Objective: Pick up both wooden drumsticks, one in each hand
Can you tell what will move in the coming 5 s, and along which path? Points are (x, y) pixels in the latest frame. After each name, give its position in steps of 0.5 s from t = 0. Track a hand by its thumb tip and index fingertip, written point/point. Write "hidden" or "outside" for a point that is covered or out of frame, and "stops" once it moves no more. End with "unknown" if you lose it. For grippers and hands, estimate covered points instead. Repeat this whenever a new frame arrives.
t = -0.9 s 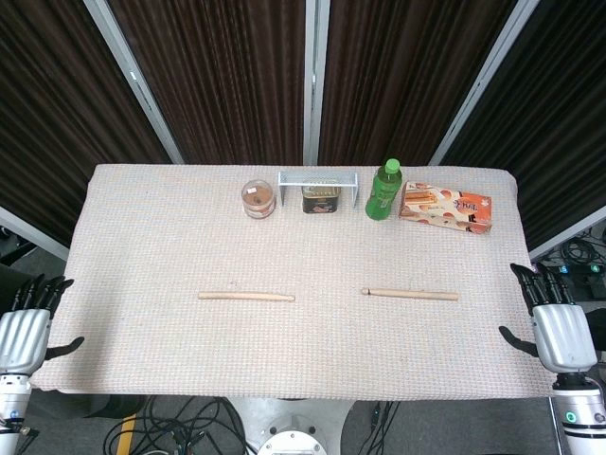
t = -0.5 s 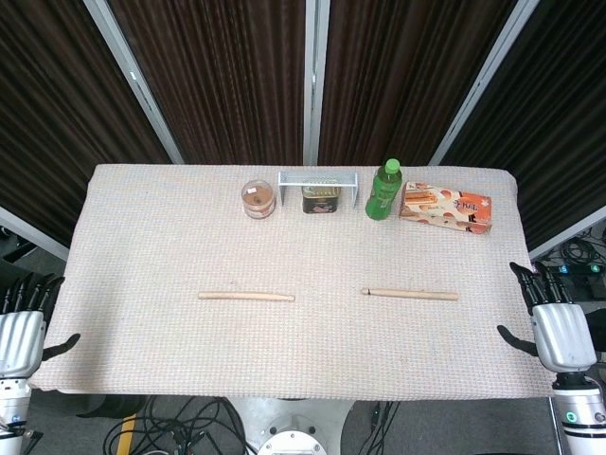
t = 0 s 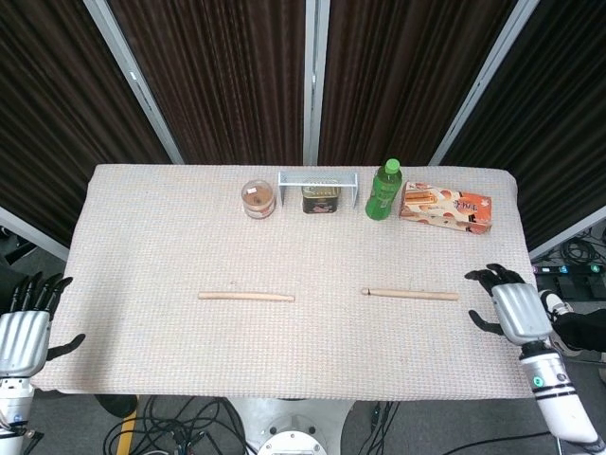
wooden drumstick: (410, 294) (410, 294) (410, 294) (410, 293) (410, 293) (409, 293) (415, 278) (431, 265) (436, 268) stops
left robot hand: (84, 336)/(72, 279) (87, 337)/(76, 279) (89, 335)/(79, 277) (88, 336)/(78, 279) (85, 338)/(75, 282) (84, 339)/(74, 282) (112, 320)/(109, 268) (176, 299)/(180, 270) (215, 302)/(219, 285) stops
right robot hand: (470, 311)/(465, 276) (435, 300)/(429, 277) (433, 301)/(430, 286) (435, 297)/(431, 285) (432, 298)/(427, 287) (431, 297)/(427, 288) (438, 284)/(434, 274) (455, 272)/(451, 261) (460, 276)/(456, 265) (462, 278)/(459, 268) (463, 279)/(460, 269)

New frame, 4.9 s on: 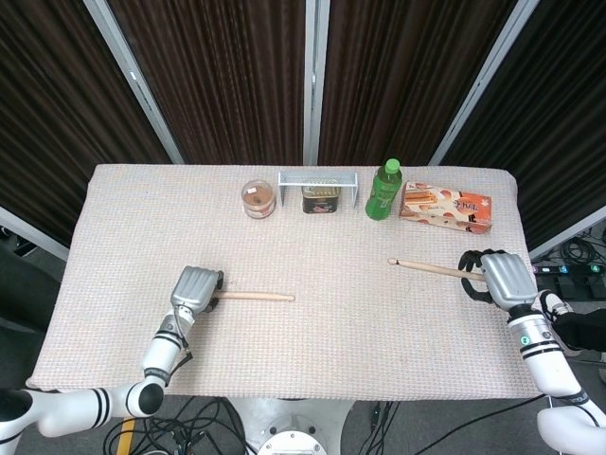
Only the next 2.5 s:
wooden drumstick: (246, 297) (246, 293) (250, 285) (262, 278) (283, 274) (290, 276)
wooden drumstick: (440, 270) (439, 271) (432, 279) (393, 293) (328, 303) (306, 296)
left robot hand: (217, 300)/(220, 287) (217, 300)/(218, 289) (221, 297)/(221, 287) (233, 293)/(230, 284) (250, 290)/(246, 282) (257, 291)/(253, 282)
right robot hand: (463, 279)/(460, 269) (463, 280)/(460, 270) (454, 290)/(451, 280) (414, 304)/(411, 294) (348, 311)/(344, 302) (327, 304)/(323, 296)

